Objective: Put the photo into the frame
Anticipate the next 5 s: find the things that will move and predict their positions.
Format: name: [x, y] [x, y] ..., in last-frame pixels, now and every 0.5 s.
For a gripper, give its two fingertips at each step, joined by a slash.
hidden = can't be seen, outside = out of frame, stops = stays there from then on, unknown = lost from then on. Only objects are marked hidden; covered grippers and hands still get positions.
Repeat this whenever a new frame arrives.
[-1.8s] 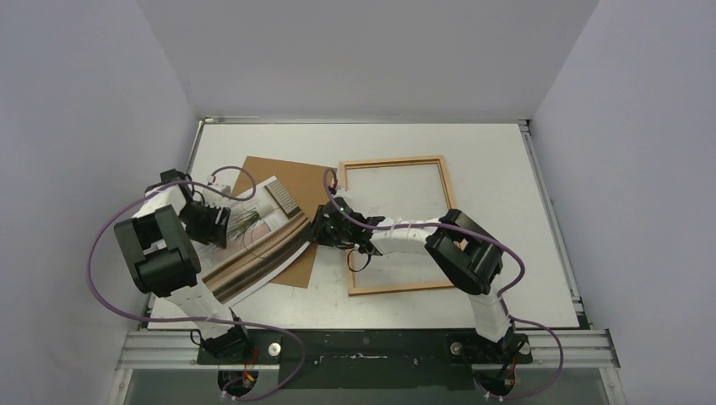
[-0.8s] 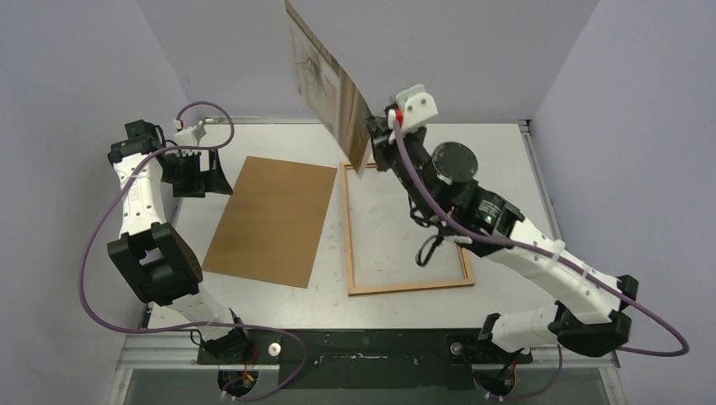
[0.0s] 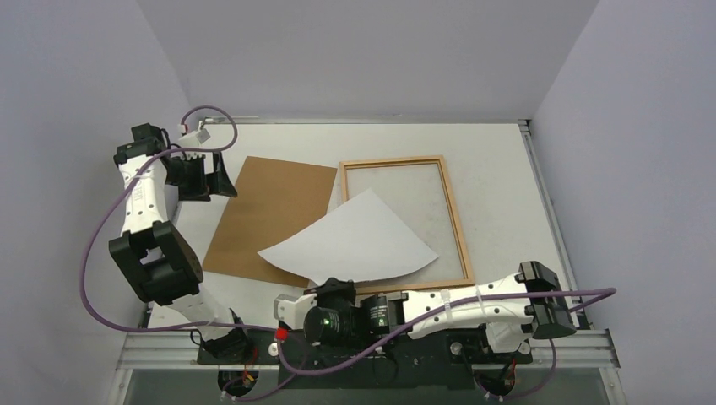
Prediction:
photo print with white back: [351, 248] [358, 261] [358, 264] [358, 264] [358, 264] [356, 263] [350, 260] [350, 260] [350, 260] [350, 260] [344, 259]
robot's left gripper: [212, 198]/[237, 193] [237, 200]/[261, 198] [242, 199]/[266, 199] [242, 200]/[266, 199] [242, 200]/[266, 199] [242, 201]/[266, 200] [242, 202]/[265, 201] [279, 220]/[300, 223] [293, 219]/[313, 224] [292, 227]/[312, 232] [288, 230]/[307, 236]
robot's right gripper: [330, 281]/[330, 279] [363, 331]/[363, 308] [363, 339]/[390, 313] [376, 316]/[406, 318] [375, 291]/[404, 302] [368, 294]/[389, 302] [382, 287]/[386, 289] [385, 257]/[414, 270] [445, 195]/[475, 211] [447, 232]/[475, 248] [441, 245]/[467, 264]

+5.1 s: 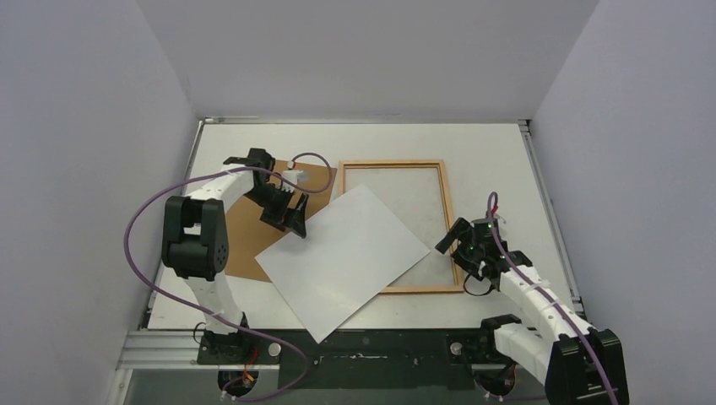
photo print with white back: [342, 258] [332, 255] [332, 255] [332, 255] [332, 254] [331, 252] [330, 246] [330, 237] [338, 229] [361, 218] [372, 221]
robot's left gripper: [286, 230]/[305, 235] [268, 222]/[287, 226] [241, 220]/[263, 225] [239, 225]/[263, 232] [242, 226]/[264, 234] [245, 228]/[267, 237] [246, 229]/[267, 238] [248, 232]/[268, 241] [255, 240]/[274, 248] [256, 216]/[277, 225] [257, 217]/[278, 224]
robot's right gripper: [437, 247]/[462, 266] [427, 233]/[455, 252] [356, 290]/[387, 295] [326, 293]/[353, 302] [323, 295]/[344, 309] [323, 286]/[341, 300] [323, 277]/[335, 284] [329, 261]/[335, 265] [339, 256]/[341, 257] [389, 222]/[391, 222] [403, 249]/[406, 249]

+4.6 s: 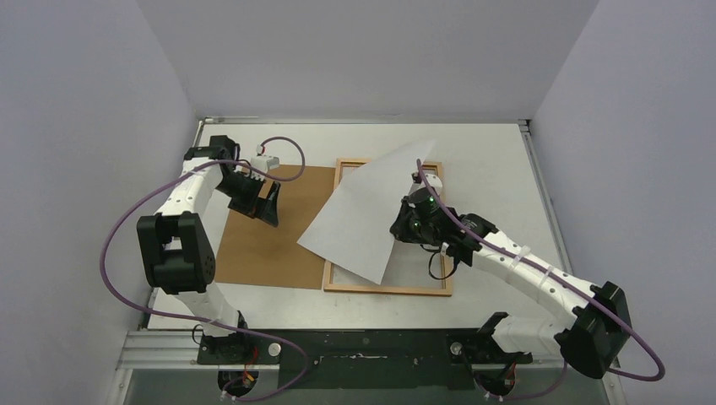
photo print with white back: [367, 215] [374, 223] [380, 232] [388, 230] [388, 226] [386, 224] [384, 223] [383, 223] [385, 224] stops
robot's left gripper: [256, 216]/[277, 224] [257, 218]/[278, 225] [259, 219]/[279, 225] [260, 219]/[279, 225] [259, 219]/[280, 225] [260, 220]/[280, 226] [260, 220]/[280, 226] [260, 220]/[280, 226] [259, 220]/[281, 225] [248, 219]/[272, 222] [207, 218]/[234, 217]
robot's right gripper: [391, 230]/[394, 230] [406, 247]/[409, 247] [421, 238]/[423, 238] [436, 238]/[438, 239] [434, 232]/[436, 232] [431, 234]/[433, 235] [429, 227]/[432, 227] [426, 229]/[428, 229] [419, 229]/[442, 227] [413, 222]/[440, 220] [303, 241]/[331, 232]

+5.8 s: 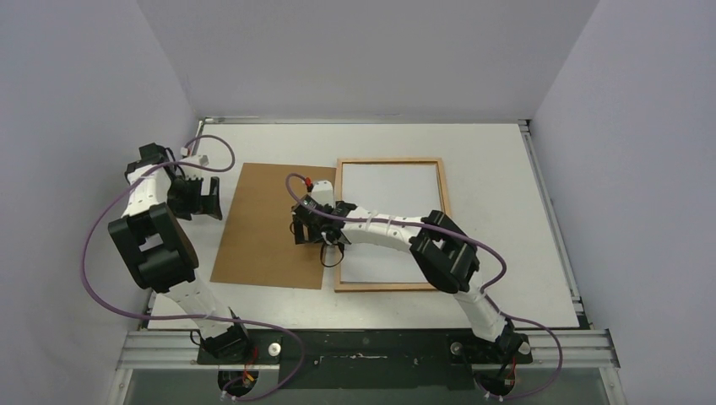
brown backing board: [275, 225] [276, 225] [277, 225] [280, 223] [281, 223] [280, 223] [277, 223] [274, 222] [275, 223] [281, 225] [292, 223]
robot's left gripper: [192, 218]/[221, 217] [205, 220]/[232, 220] [226, 225]/[243, 222] [231, 225]/[235, 225] [232, 226]/[233, 226] [232, 226]/[233, 226] [228, 224]/[229, 224] [226, 222]/[227, 222] [241, 214]/[242, 214] [256, 213]/[257, 213] [269, 212]/[270, 213]
robot's right gripper: [303, 235]/[333, 232] [304, 231]/[335, 230] [299, 225]/[330, 228] [302, 222]/[332, 226] [302, 221]/[332, 225] [301, 221]/[331, 226] [294, 227]/[325, 230] [287, 222]/[318, 224] [288, 220]/[316, 225] [301, 222]/[328, 230] [315, 213]/[340, 224]

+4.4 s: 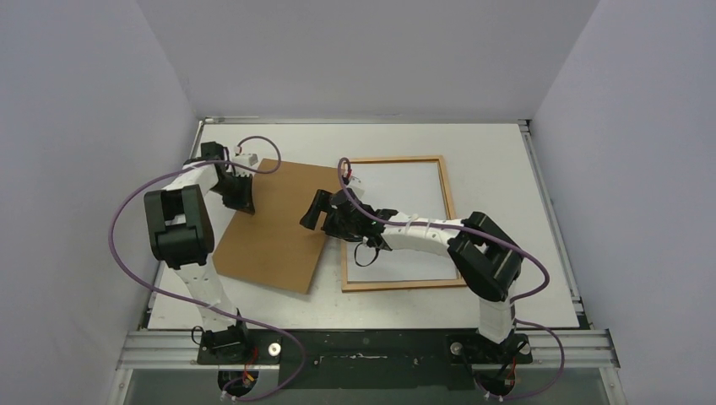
brown backing board: [280, 225] [290, 223] [306, 228] [311, 231] stops
robot's left gripper: [255, 213]/[256, 213] [267, 212]/[268, 212] [280, 217]/[281, 217] [282, 226]/[283, 226] [252, 209]/[265, 209] [239, 230]/[256, 231] [237, 233]/[252, 234] [239, 232]/[248, 233] [246, 230]/[254, 231] stops
robot's right gripper: [301, 222]/[327, 230] [313, 214]/[338, 224] [332, 212]/[356, 225] [337, 203]/[362, 214] [347, 200]/[375, 209] [350, 202]/[379, 211] [352, 205]/[381, 213] [353, 211]/[379, 219] [350, 213]/[375, 222] [347, 216]/[371, 226] [342, 216]/[364, 225]

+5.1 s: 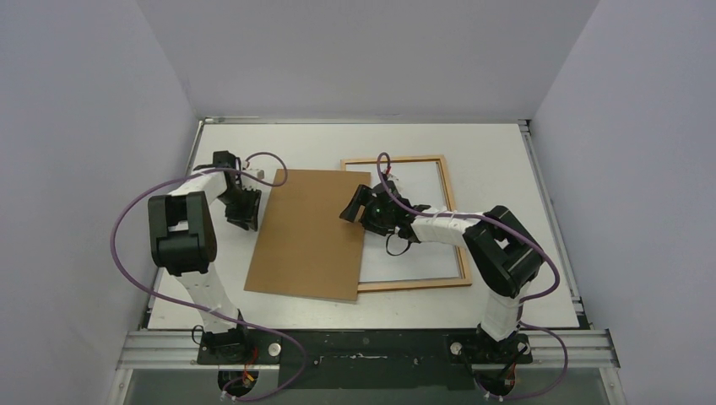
brown backing board: [311, 233] [307, 230] [303, 226] [297, 217] [293, 204] [295, 200] [281, 177] [299, 181] [334, 191] [348, 192] [336, 200]
robot's left gripper: [250, 228]/[257, 229] [258, 226]/[264, 227] [256, 225]/[261, 226] [256, 224]/[260, 224] [243, 210]/[267, 211] [224, 202]/[249, 199] [165, 140]/[200, 138] [161, 143]/[194, 137] [183, 144]/[206, 136] [218, 126]/[234, 120] [244, 146]/[261, 138]
robot's right gripper: [341, 216]/[362, 225] [338, 210]/[356, 220] [335, 204]/[350, 213] [318, 201]/[323, 204] [311, 185]/[313, 186] [312, 184]/[314, 184] [291, 167]/[294, 165] [286, 208]/[288, 205] [342, 211]/[342, 209] [334, 215]/[335, 214] [321, 225]/[322, 224]

